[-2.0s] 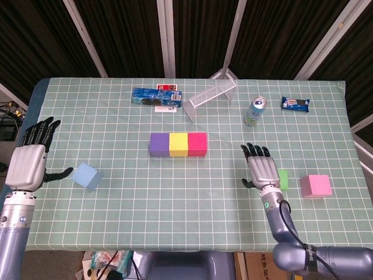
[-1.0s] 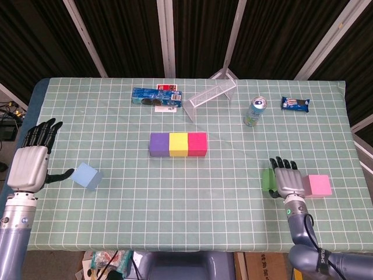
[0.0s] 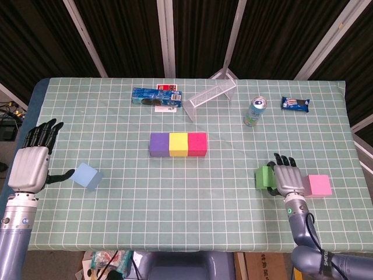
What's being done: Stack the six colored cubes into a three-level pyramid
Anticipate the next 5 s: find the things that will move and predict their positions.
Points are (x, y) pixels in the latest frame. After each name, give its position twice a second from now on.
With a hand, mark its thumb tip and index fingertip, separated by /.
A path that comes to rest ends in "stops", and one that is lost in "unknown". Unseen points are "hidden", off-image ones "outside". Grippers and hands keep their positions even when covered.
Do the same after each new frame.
green cube: (268, 178) (244, 165) (231, 157) (230, 153) (233, 149) (234, 148) (234, 146) (234, 147) (233, 148) (232, 148) (228, 141)
right robot hand: (269, 188)/(269, 164) (246, 176)/(244, 151) (233, 168)/(230, 143) (230, 163)/(230, 138) (233, 159)/(233, 135) (235, 158)/(235, 132) (235, 157)/(236, 129) (235, 156)/(236, 132) (233, 156)/(234, 134) (232, 156)/(233, 134) (229, 150)/(229, 127)

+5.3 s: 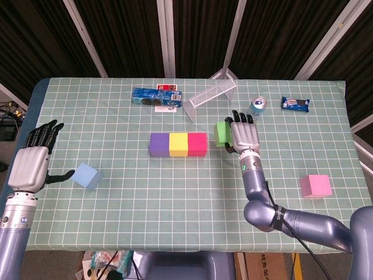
green cube: (225, 134) (206, 129) (191, 136) stops
right robot hand: (226, 144)/(226, 120) (207, 140)/(207, 113) (190, 146)/(192, 121) (186, 145)/(190, 120) stops

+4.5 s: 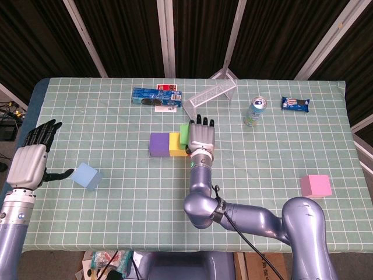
left robot hand: (73, 170)/(61, 123) (73, 170)/(62, 123) (73, 170)/(61, 123) (72, 169)/(60, 123) (73, 171)/(63, 125) (76, 174)/(68, 129) (74, 180)/(73, 137) (70, 185)/(81, 145) (66, 189)/(81, 152) (78, 187)/(95, 152) (81, 190)/(98, 156)
right robot hand: (187, 146)/(191, 121) (186, 147)/(190, 123) (185, 149)/(189, 119) (182, 154)/(186, 123) (225, 154)/(231, 120) (280, 166)/(291, 132) (316, 171)/(330, 138) (315, 172)/(328, 140) stops

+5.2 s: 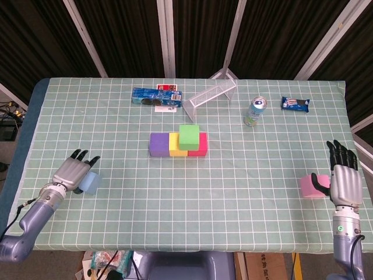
light blue cube: (87, 181) (93, 167) (104, 150) (112, 146) (120, 146) (119, 148) (118, 149) (118, 149) (118, 149) (119, 148) (118, 144)
left robot hand: (82, 191)/(99, 157) (89, 178)/(97, 141) (104, 161)/(101, 123) (112, 157)/(108, 120) (120, 156)/(118, 121) (119, 158)/(118, 124) (115, 158)/(118, 122) (109, 160)/(117, 125) (112, 162)/(122, 128) (115, 159)/(123, 127) (114, 153)/(121, 122)

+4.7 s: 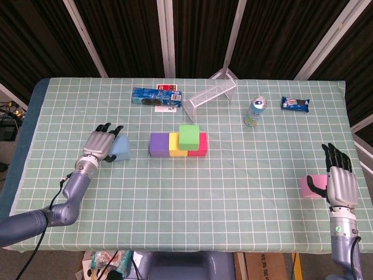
light blue cube: (119, 148) (117, 141) (126, 136) (147, 135) (159, 135) (161, 136) (166, 138) (168, 138) stops
left robot hand: (115, 157)/(122, 127) (113, 151)/(120, 119) (121, 146)/(130, 113) (142, 145)/(152, 112) (155, 144)/(165, 112) (157, 144)/(167, 113) (161, 147)/(172, 116) (164, 146)/(175, 115) stops

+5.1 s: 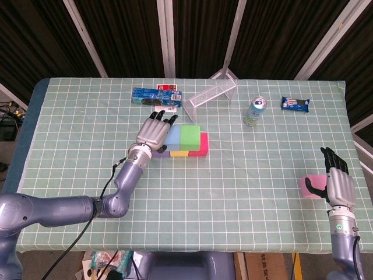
left robot hand: (166, 147)/(177, 116) (166, 147)/(177, 115) (167, 146)/(177, 115) (166, 150)/(177, 117) (161, 152)/(172, 116) (151, 154)/(160, 114) (119, 167)/(121, 124) (94, 184)/(89, 140) (83, 189)/(75, 145) (83, 188)/(75, 146) (85, 186)/(79, 149)
right robot hand: (307, 178)/(322, 148) (307, 178)/(321, 148) (307, 179)/(321, 149) (306, 179)/(321, 149) (306, 179)/(321, 149) (306, 180)/(321, 149) (306, 181)/(319, 150) (305, 184)/(316, 152) (304, 186)/(313, 154) (303, 187)/(310, 155) (302, 187)/(309, 155)

